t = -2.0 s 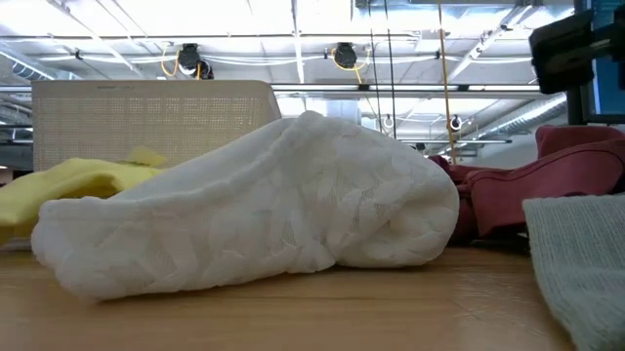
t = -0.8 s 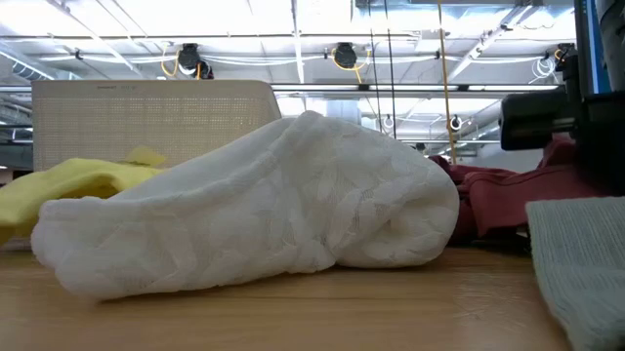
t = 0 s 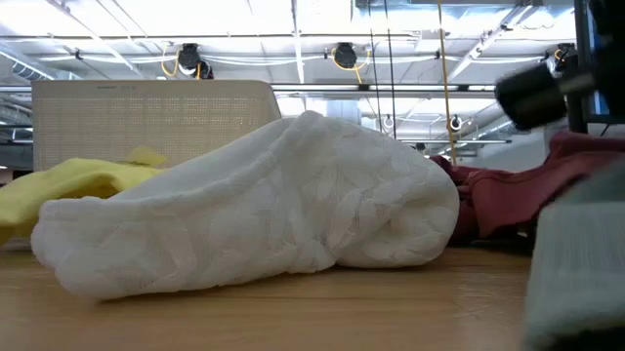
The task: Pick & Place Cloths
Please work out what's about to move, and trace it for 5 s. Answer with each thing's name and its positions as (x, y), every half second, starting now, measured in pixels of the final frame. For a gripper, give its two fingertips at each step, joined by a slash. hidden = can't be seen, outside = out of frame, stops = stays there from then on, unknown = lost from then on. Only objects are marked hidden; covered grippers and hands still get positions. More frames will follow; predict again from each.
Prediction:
pale green knit sock: (584, 261) (549, 78) hidden (319, 3) (329, 18) (338, 34) (332, 43) (321, 51) (288, 37) (196, 23) (70, 14)

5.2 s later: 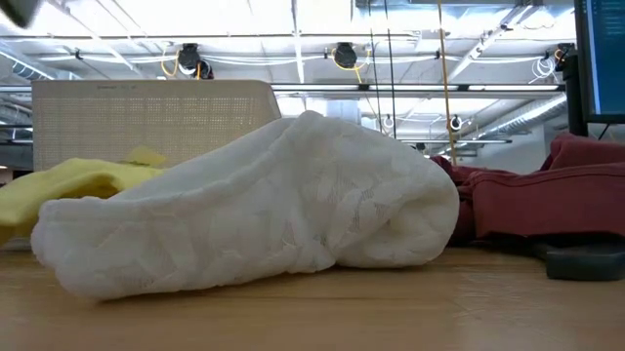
robot's right gripper: outside outside outside outside outside outside outside outside/(399, 2) (431, 121)/(429, 126) (451, 153)/(454, 153) (463, 164)/(468, 163)

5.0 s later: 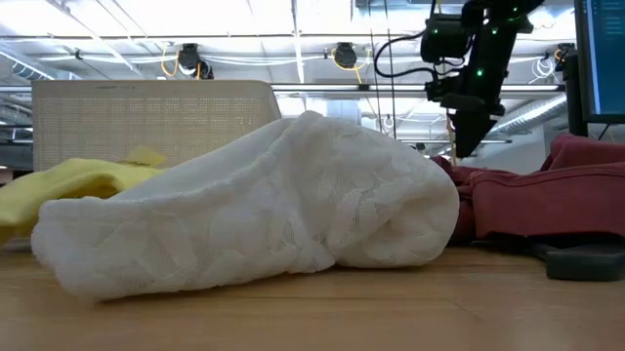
gray cloth with tag: hidden hidden hidden hidden hidden hidden (469, 181) (470, 152) (451, 78) (418, 19) (403, 12)
robot's right gripper: (462, 163)/(468, 162) (471, 189)/(476, 186) (466, 205)/(471, 201) (468, 226)/(472, 222) (474, 239)/(479, 235) (478, 238)/(478, 238) (467, 186)/(467, 186) (470, 121)/(470, 121) (456, 8)/(456, 8) outside outside

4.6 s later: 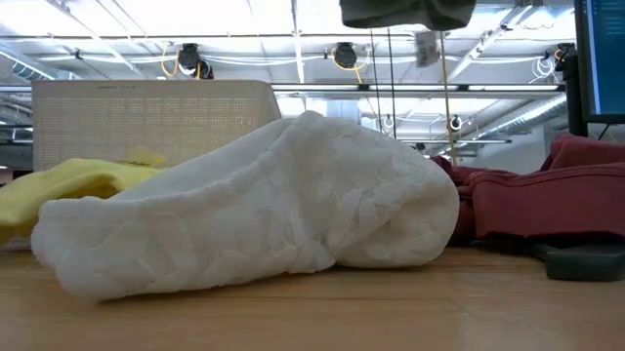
gray cloth with tag: (410, 12) (400, 12) (385, 12) (389, 10) (388, 4) (380, 4) (372, 15) (338, 17) (329, 17) (340, 41) (366, 79)
robot's left gripper: outside outside outside outside outside outside outside outside outside (354, 15)/(354, 15) (375, 75)/(375, 75)
robot's right gripper: outside outside outside outside outside outside outside outside outside outside/(545, 4) outside/(547, 6)

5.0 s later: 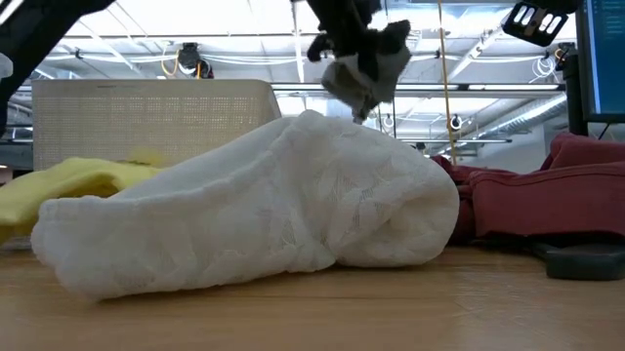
gray cloth with tag: (366, 79) (357, 122) (357, 146) hidden hidden hidden hidden hidden hidden hidden hidden
robot's left gripper: (375, 75)/(375, 75) (360, 122)/(360, 122) (352, 141)/(352, 141) (355, 150)/(355, 150) (353, 162)/(354, 162) (346, 163)/(362, 164) (350, 100)/(369, 96) outside outside outside (406, 44)/(426, 29)
robot's right gripper: outside/(547, 6) outside/(549, 8) outside/(549, 8) outside/(549, 7) outside/(549, 7) outside/(549, 7) outside/(549, 7) (531, 42)/(516, 57) (529, 109)/(498, 126) (599, 83)/(557, 113) outside

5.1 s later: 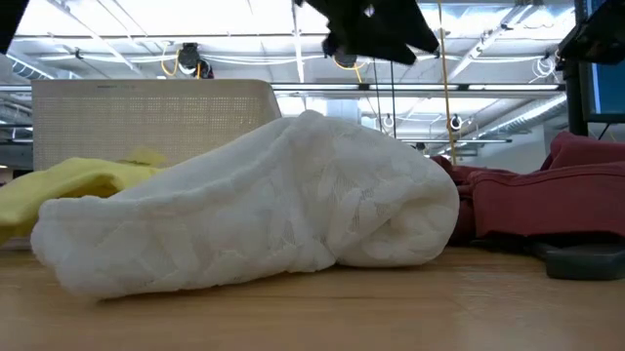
maroon cloth: (537, 196) (537, 196) (537, 196) (537, 196) (478, 142) (427, 84) (409, 44) (391, 5) (377, 8) (364, 12) (355, 14)
robot's left gripper: (415, 61)/(435, 49) (432, 126)/(453, 124) (428, 176)/(448, 179) (439, 180)/(446, 180) (446, 51)/(446, 51) outside outside outside outside outside outside
robot's right gripper: outside outside outside outside outside outside/(502, 0) outside outside outside outside outside

